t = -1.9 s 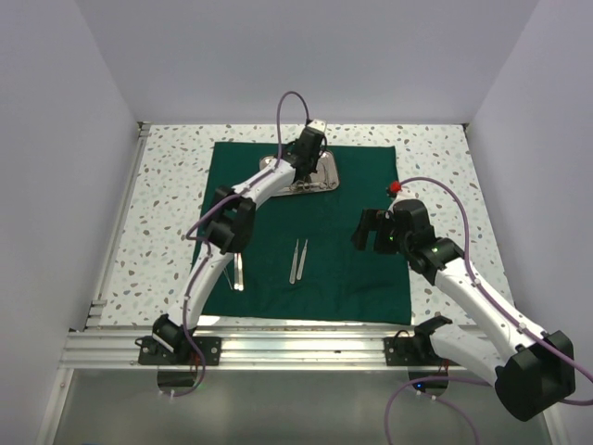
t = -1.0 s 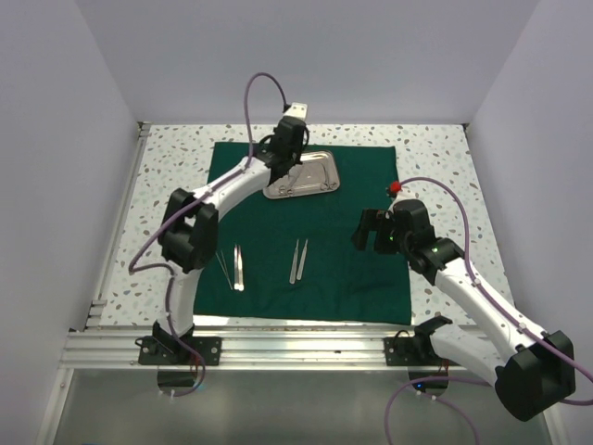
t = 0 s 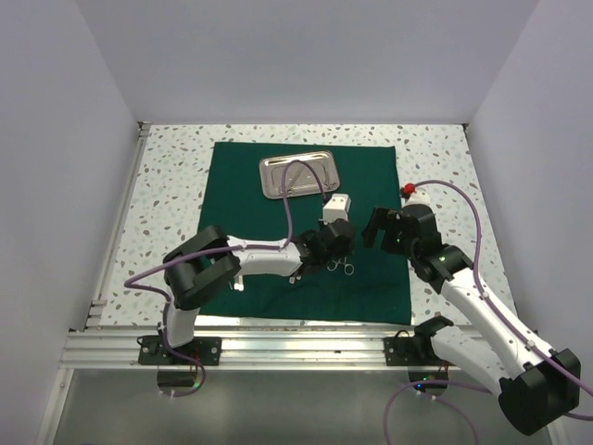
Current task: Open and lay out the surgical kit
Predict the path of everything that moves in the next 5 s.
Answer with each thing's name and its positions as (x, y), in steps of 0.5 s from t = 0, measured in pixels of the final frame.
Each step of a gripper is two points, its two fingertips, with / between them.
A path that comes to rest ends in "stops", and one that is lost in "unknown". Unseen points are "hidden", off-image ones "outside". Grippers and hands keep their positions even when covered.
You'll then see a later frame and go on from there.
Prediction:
steel ring-handled forceps: (343, 257) (355, 268) (362, 276) stops
robot's left gripper: (348, 237)/(348, 237) (363, 245)/(363, 245) (361, 255)/(369, 255) (346, 225)/(358, 227) (311, 145)/(322, 146) (292, 159)/(302, 163) (293, 168)/(301, 172) (291, 180)/(299, 183) (283, 180)/(291, 183) (292, 174)/(293, 174) (289, 175)/(289, 175)

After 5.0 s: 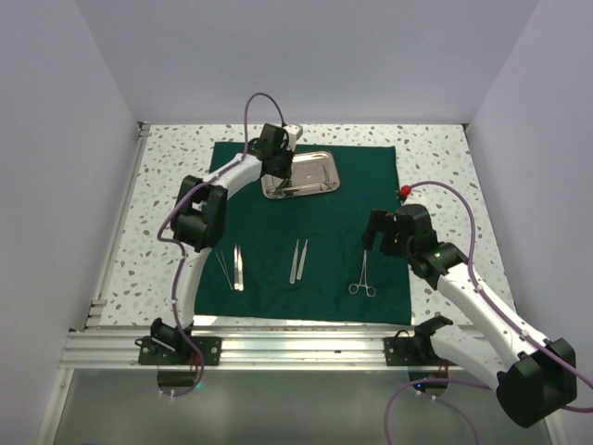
steel surgical scissors: (295, 189) (295, 189) (291, 188) (286, 185) (288, 181) (290, 178) (296, 179) (305, 182) hidden (362, 275) (362, 275)
robot's left gripper: (289, 174)/(290, 175) (287, 149)/(288, 150) (277, 183)/(287, 186) (278, 184)/(288, 188) (285, 180)/(288, 181) (288, 178)/(289, 178) (294, 165)/(295, 165) (322, 206)/(323, 206) (362, 255)/(363, 255) (359, 266)/(365, 266) (356, 239)/(371, 242)
robot's right gripper: (363, 237)/(395, 241) (363, 237)/(395, 241) (363, 237)/(394, 241) (362, 237)/(394, 241) (362, 237)/(394, 241) (361, 237)/(393, 241) (361, 237)/(393, 241) (372, 230)/(404, 236) (389, 225)/(422, 236) stops

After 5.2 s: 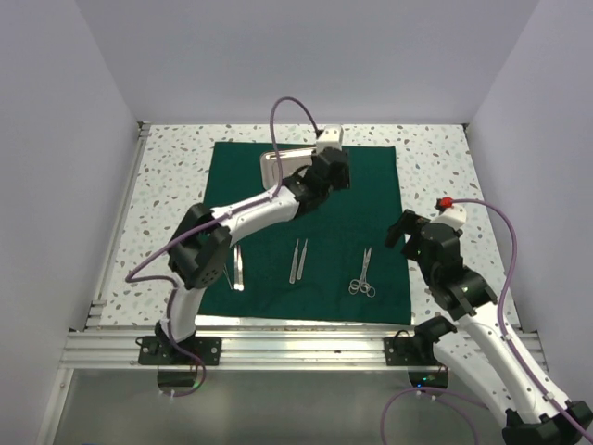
small steel scissors: hidden (327, 174) (327, 174) (326, 174) (318, 176) (312, 179) (309, 182) (306, 182) (305, 181) (302, 179) (299, 178)
steel tray: (299, 169) (299, 169) (299, 169) (299, 169) (291, 169) (287, 169) stops
robot's left gripper: (334, 174)/(348, 174) (317, 151)/(334, 153) (317, 155)/(337, 161) (309, 162)/(327, 169) (305, 167)/(315, 171) (311, 177)/(311, 177) (309, 179)/(309, 179) (308, 164)/(309, 164) (309, 175)/(316, 179) (309, 165)/(319, 172) (308, 169)/(310, 170)

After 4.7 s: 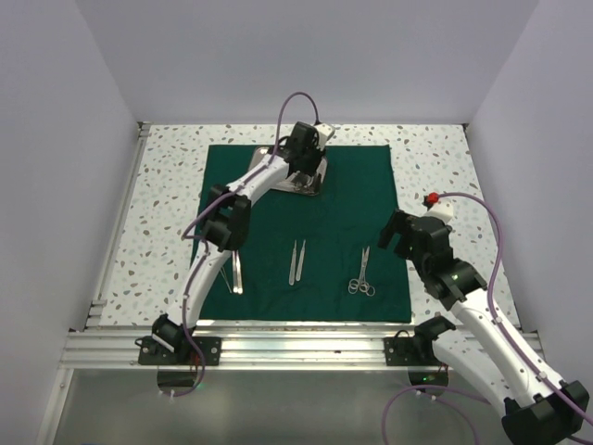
small steel scissors: (301, 178) (298, 178) (297, 180) (297, 182) (297, 182) (298, 181) (298, 179) (294, 178) (284, 174) (284, 166) (321, 232)
robot's left gripper: (307, 165)/(315, 170) (309, 170)/(309, 170) (301, 174)/(301, 174) (303, 164)/(303, 164) (293, 180)/(301, 184) (304, 166)/(314, 171) (306, 160)/(311, 163) (308, 163)/(308, 163) (292, 154)/(292, 154) (290, 143)/(290, 143) (335, 210)/(335, 210)

